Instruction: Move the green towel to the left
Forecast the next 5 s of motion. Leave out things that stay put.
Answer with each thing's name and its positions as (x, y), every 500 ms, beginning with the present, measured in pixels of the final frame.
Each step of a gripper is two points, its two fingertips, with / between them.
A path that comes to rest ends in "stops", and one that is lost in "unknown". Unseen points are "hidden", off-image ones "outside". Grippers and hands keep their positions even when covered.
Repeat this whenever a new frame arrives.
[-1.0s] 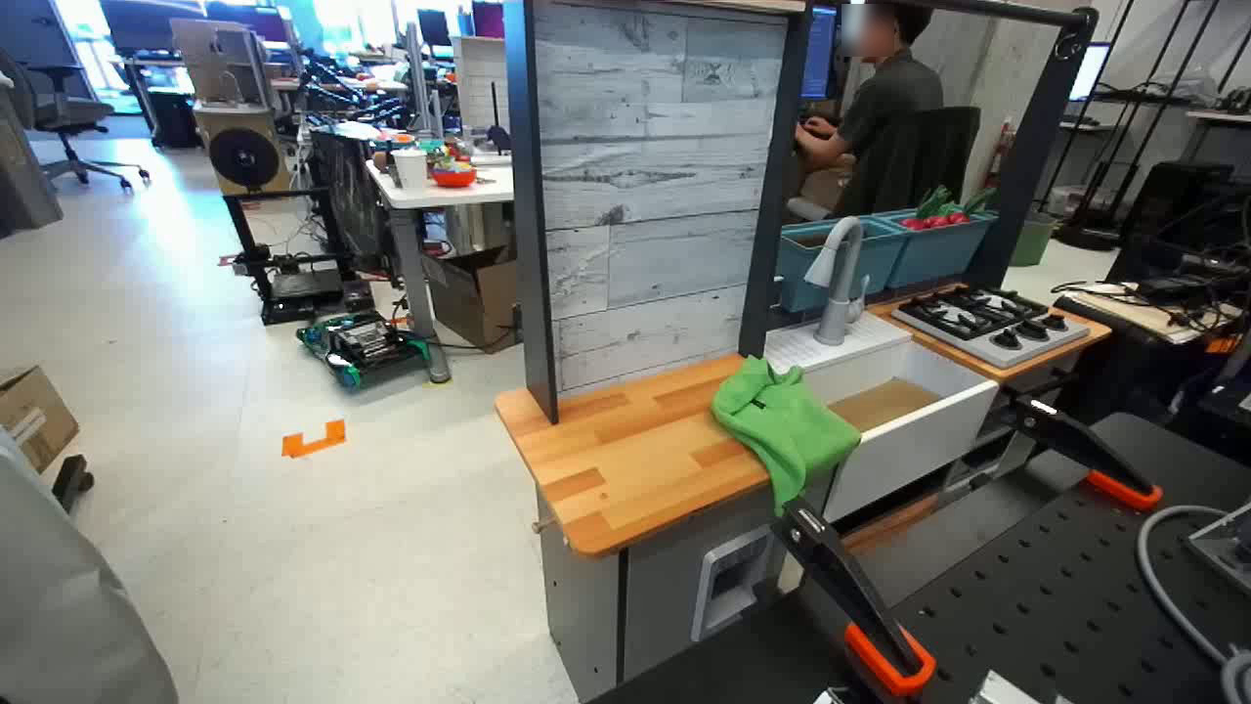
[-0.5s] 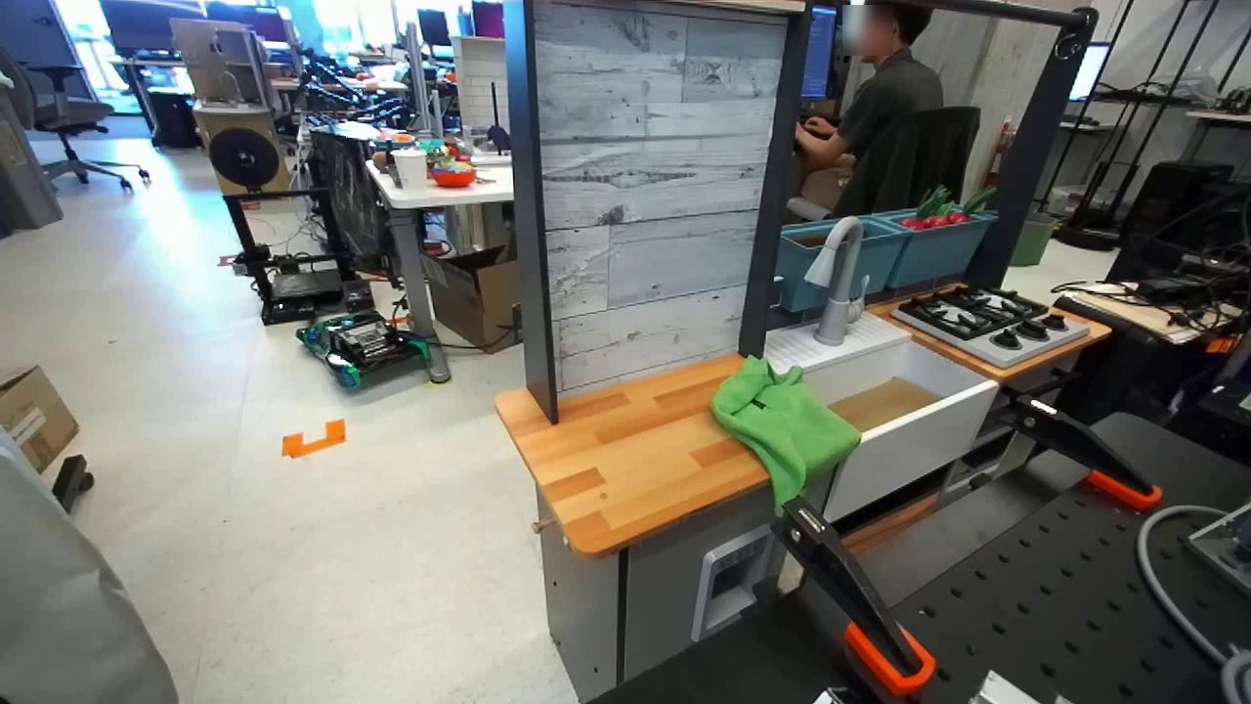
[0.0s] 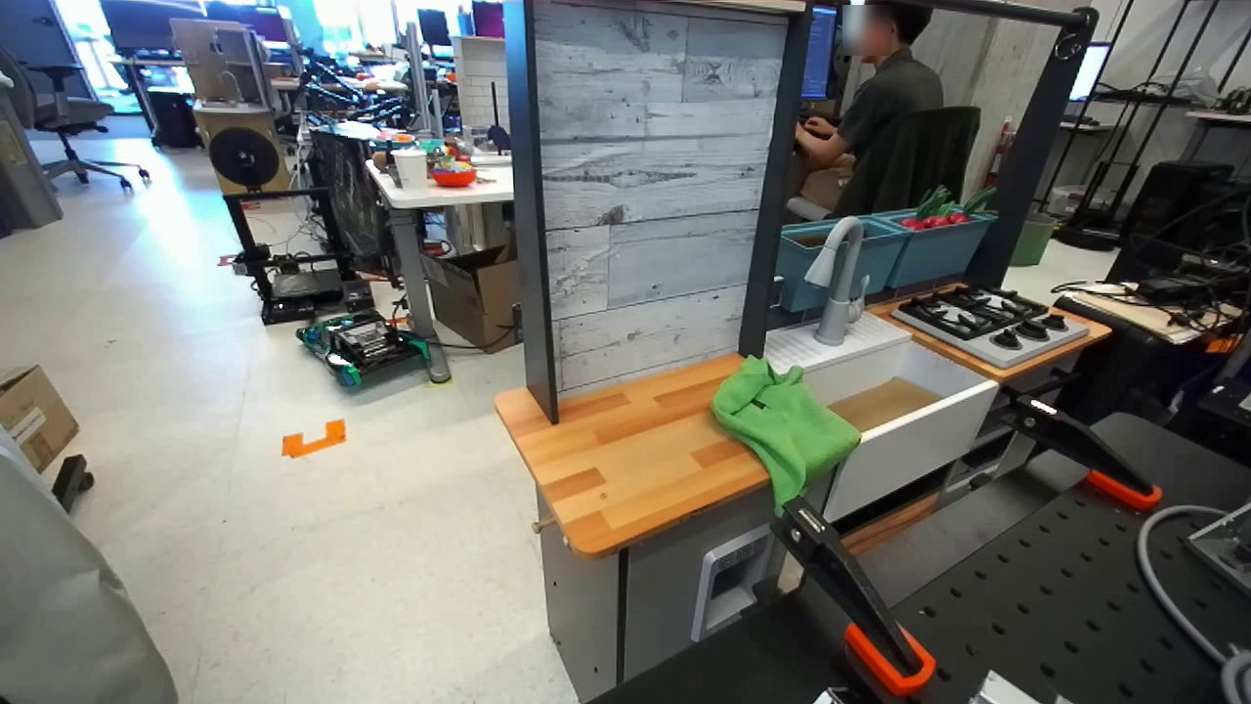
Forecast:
green towel: (782, 424) (782, 424) (782, 424) (782, 424) (782, 424) (782, 424) (782, 424) (779, 424) (775, 424) (765, 426) (749, 429)
gripper: outside (908, 17)/outside (907, 170)/(793, 141) (901, 253)/(812, 228) (885, 303)/(811, 280) (866, 342)/(803, 321) (849, 377)/(790, 357) (826, 399)/(773, 379) (800, 403)/(748, 384) (773, 407)/(719, 391) (750, 415)/(694, 404)

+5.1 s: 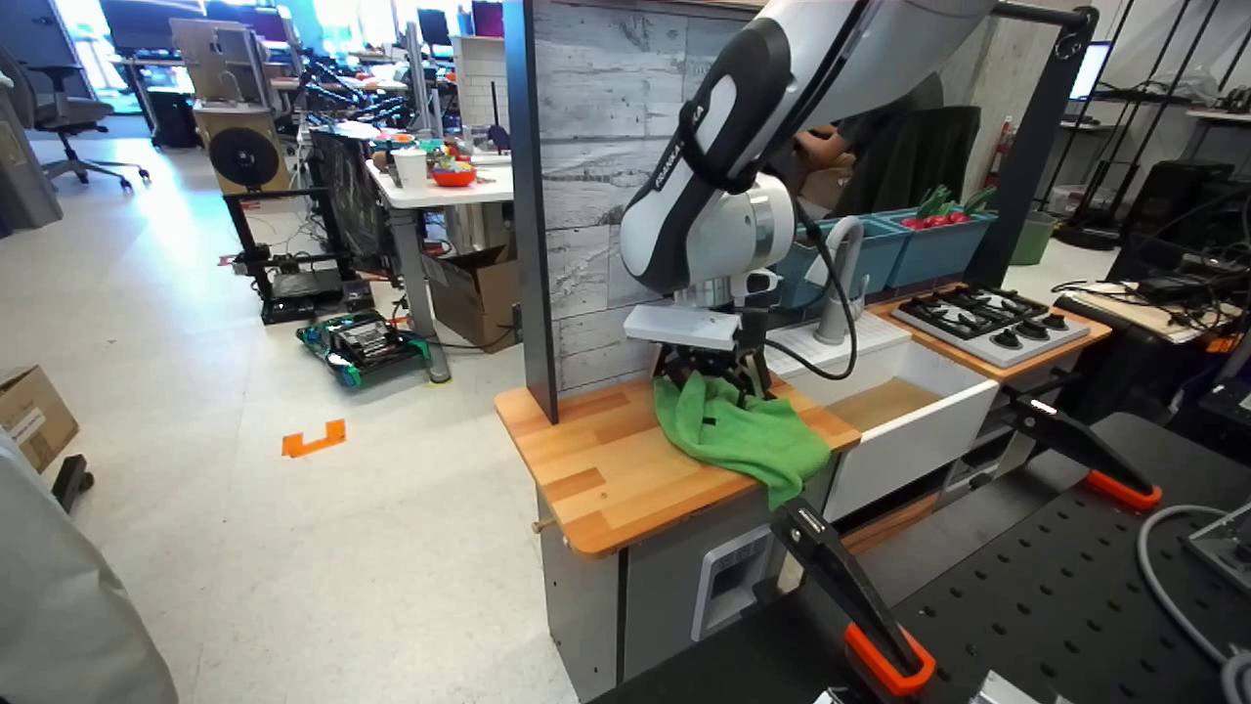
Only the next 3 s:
green towel: (745, 430) (721, 438) (699, 443) (683, 447) stops
gripper: (741, 416)/(684, 406) (709, 420)/(651, 414) (679, 428)/(619, 424) (668, 427)/(607, 423) (662, 410)/(597, 408) (681, 391)/(610, 390) (686, 382)/(611, 380)

